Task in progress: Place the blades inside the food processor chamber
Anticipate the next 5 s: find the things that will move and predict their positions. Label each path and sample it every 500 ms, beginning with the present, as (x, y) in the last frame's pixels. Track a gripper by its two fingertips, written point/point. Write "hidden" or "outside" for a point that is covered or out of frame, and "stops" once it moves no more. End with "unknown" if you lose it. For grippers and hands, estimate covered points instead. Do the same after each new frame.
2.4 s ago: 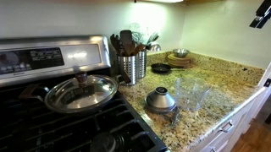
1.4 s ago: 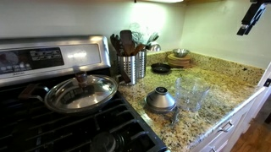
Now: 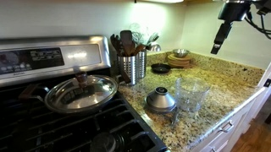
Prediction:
gripper: (216, 49)/(214, 53) (205, 64)/(200, 72) (198, 68)/(192, 76) (195, 71)/(189, 81) (187, 81)/(178, 90) (184, 95)/(175, 105) (182, 104)/(175, 113) (180, 108)/(173, 117) (176, 110)/(170, 117) (177, 108)/(170, 116) (176, 109)/(170, 114)

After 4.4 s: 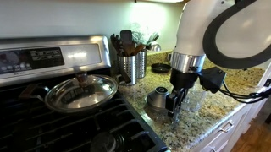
gray food processor blade: (175, 117) (175, 117) (175, 117) (175, 117) (175, 117) (175, 117) (175, 116) (175, 112) (176, 97) (182, 78) (190, 67)
gripper: (176, 109)/(170, 116) (176, 108)/(170, 114) (175, 110)/(171, 113) (176, 108)/(170, 114) (178, 105)/(169, 115) (177, 110)/(172, 115) (177, 110)/(174, 114) (176, 107)/(172, 111) (178, 91)/(175, 95) (184, 70)/(181, 73) (193, 60)/(190, 62)

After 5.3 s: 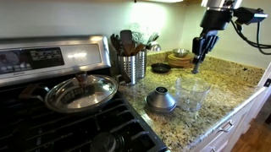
gray food processor blade: (196, 66) (196, 74) (196, 83) (194, 88) (192, 90) (189, 92) (188, 93) (188, 93) (189, 93) stops
gripper: (199, 62)/(195, 63) (202, 72)/(198, 73) (199, 79)/(195, 81) (197, 84)/(193, 86) (194, 87)/(190, 89) (191, 89)/(188, 90) (190, 88)/(187, 90) (190, 88)/(187, 90) (191, 89)/(187, 90) (194, 91)/(190, 93) (194, 91)/(191, 93)

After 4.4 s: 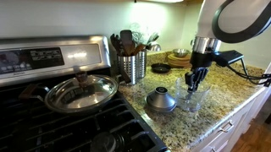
gripper: (194, 90)/(190, 92) (194, 91)/(191, 93) (193, 90)/(190, 92) (192, 91)/(188, 93) (192, 92)/(187, 95) (197, 87)/(187, 92) (195, 71)/(184, 77) (182, 64)/(175, 72) (171, 72)/(168, 81) (163, 78)/(162, 89) (163, 84)/(162, 95)

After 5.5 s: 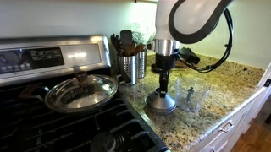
gray conical food processor lid: (160, 102) (159, 101) (157, 98) (163, 85) (170, 71) (181, 68) (191, 72) (198, 77) (196, 80) stops
gripper: (162, 89)/(162, 97) (161, 89)/(161, 96) (159, 87)/(159, 93) (162, 72)/(161, 78) (172, 58)/(172, 63) (184, 56)/(183, 61) (193, 62)/(192, 66) (201, 66)/(200, 70) (200, 69)/(199, 74) stops

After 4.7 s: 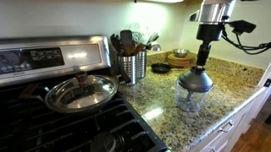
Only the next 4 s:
gripper: (199, 69)/(198, 73) (198, 67)/(197, 72) (197, 68)/(196, 72) (197, 68)/(196, 73) (197, 69)/(196, 73) (196, 72)/(194, 77) (196, 70)/(194, 77) (196, 59)/(194, 65) (199, 51)/(198, 57)

